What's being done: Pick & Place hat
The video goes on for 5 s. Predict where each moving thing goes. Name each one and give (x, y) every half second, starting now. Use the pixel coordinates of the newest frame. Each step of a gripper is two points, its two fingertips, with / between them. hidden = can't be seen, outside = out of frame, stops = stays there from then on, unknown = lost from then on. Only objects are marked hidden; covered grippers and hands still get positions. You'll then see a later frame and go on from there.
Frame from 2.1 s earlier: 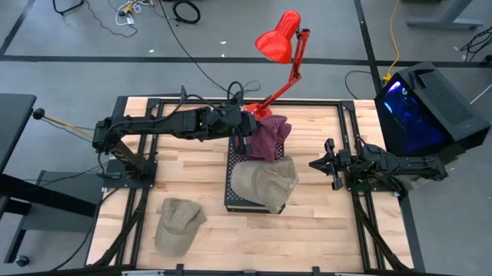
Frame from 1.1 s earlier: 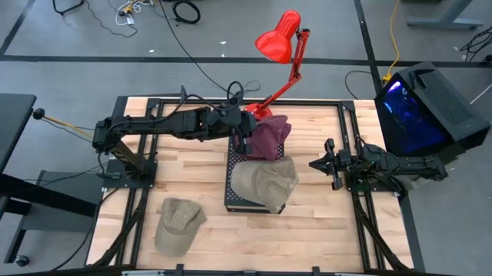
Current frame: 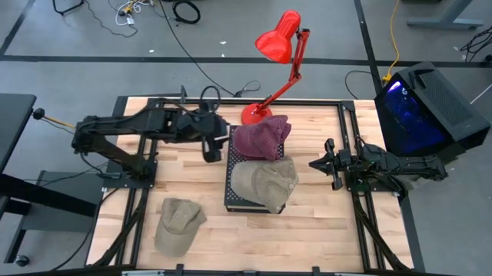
robot's left gripper: (231, 124)/(232, 137) (214, 152)/(213, 164) (206, 167)/(205, 179) (201, 184)/(193, 194) (196, 193)/(186, 199) (195, 197)/(184, 202) (188, 206)/(177, 209) (181, 218)/(170, 217) (178, 230)/(167, 229) (181, 237)/(170, 235) (180, 231)/(170, 230)

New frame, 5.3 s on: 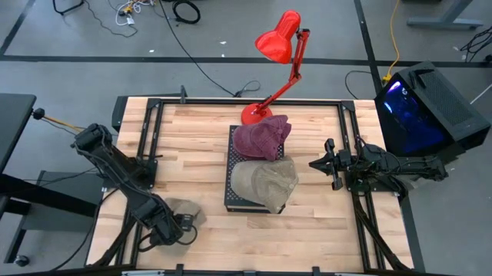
khaki baseball cap: (179, 226) (179, 226) (179, 226) (179, 226) (179, 226) (181, 229) (183, 231) (186, 231) (190, 230) (196, 224) (202, 216)
robot's left gripper: (179, 227)/(168, 225) (179, 225)/(169, 224) (177, 225)/(171, 224) (175, 225)/(173, 224) (174, 225)/(174, 224) (175, 227)/(175, 227) (177, 231)/(177, 231) (180, 230)/(180, 230) (180, 230)/(180, 230) (187, 222)/(187, 222) (197, 210)/(197, 210)

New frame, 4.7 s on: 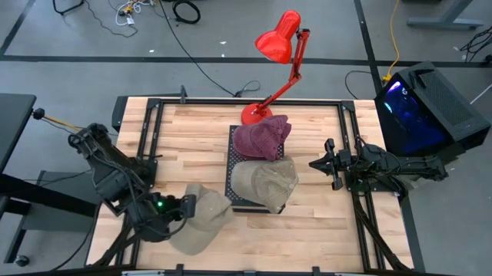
khaki baseball cap: (200, 219) (204, 214) (195, 222) (190, 227) stops
robot's left gripper: (192, 215)/(192, 215) (196, 212)/(196, 212) (188, 221)/(188, 221) (186, 225)/(186, 225) (185, 228)/(185, 228) (184, 226)/(184, 226) (182, 225)/(182, 225) (184, 226)/(182, 226) (186, 227)/(180, 225) (191, 233)/(184, 233) (197, 224)/(191, 231)

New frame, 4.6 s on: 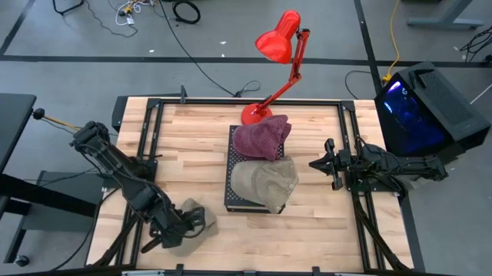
robot's left gripper: (194, 231)/(186, 233) (197, 224)/(191, 231) (185, 213)/(184, 221) (182, 214)/(184, 223) (183, 217)/(188, 229) (184, 219)/(190, 230) (187, 221)/(193, 232) (186, 221)/(192, 230) (188, 224)/(190, 226) (188, 226)/(188, 226) (182, 226)/(182, 226)

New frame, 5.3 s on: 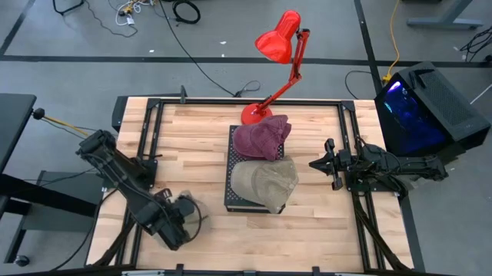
khaki baseball cap: (181, 220) (192, 205) (207, 193) (228, 184) (246, 176) (253, 169) (257, 168) (261, 172) (262, 167) stops
robot's left gripper: (180, 220)/(180, 220) (185, 204)/(185, 204) (198, 189)/(198, 189) (221, 182)/(221, 182) (236, 173)/(236, 174) (243, 164)/(243, 164) (251, 164)/(251, 164) (256, 164)/(256, 164) (255, 158)/(255, 158) stops

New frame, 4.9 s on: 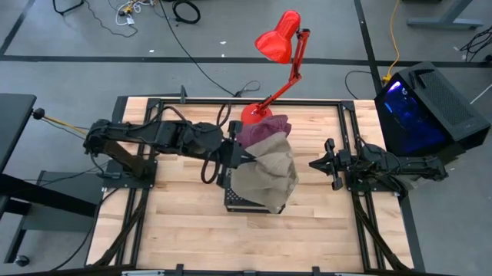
khaki baseball cap: (263, 166) (262, 165) (262, 169) (262, 172) (259, 174) (255, 176) (258, 177) (262, 175) stops
robot's left gripper: (256, 158)/(256, 158) (254, 156)/(254, 156) (257, 162)/(257, 162) (255, 166)/(255, 166) (251, 165)/(251, 165) (248, 171)/(248, 171) (250, 171)/(250, 171) (255, 169)/(255, 169) stops

